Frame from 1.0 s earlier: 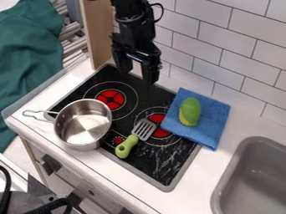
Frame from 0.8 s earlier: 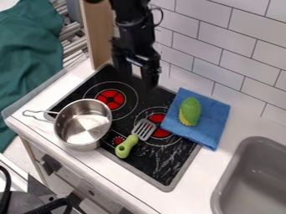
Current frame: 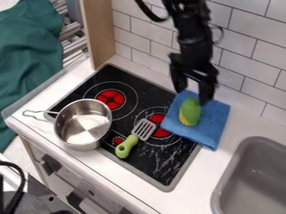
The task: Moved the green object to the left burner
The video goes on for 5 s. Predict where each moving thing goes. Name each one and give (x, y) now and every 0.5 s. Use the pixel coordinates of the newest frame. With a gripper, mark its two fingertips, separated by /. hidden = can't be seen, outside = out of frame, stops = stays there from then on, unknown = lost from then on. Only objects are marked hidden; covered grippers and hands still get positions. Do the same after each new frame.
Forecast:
green and yellow toy corn: (190, 112) (188, 114) (186, 117) (187, 116) (186, 117) (186, 117) (188, 116) (190, 114) (192, 113) (183, 97) (159, 88)
black robot gripper: (180, 91)/(204, 104) (180, 110)/(203, 122) (177, 115)/(200, 127) (182, 111)/(204, 126) (179, 113)/(200, 128) (171, 118)/(191, 137) (173, 114)/(192, 133) (178, 113)/(196, 130) (184, 112)/(200, 127) (175, 96)/(192, 112) (152, 89)/(168, 102)

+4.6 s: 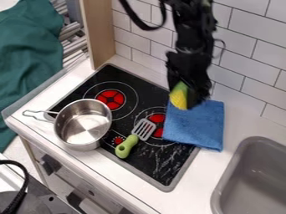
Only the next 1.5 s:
green and yellow toy corn: (181, 93) (154, 87) (127, 81) (105, 76)
black robot gripper: (174, 93)/(190, 109) (146, 88)/(162, 101) (119, 83)/(135, 93) (97, 79)/(113, 87)

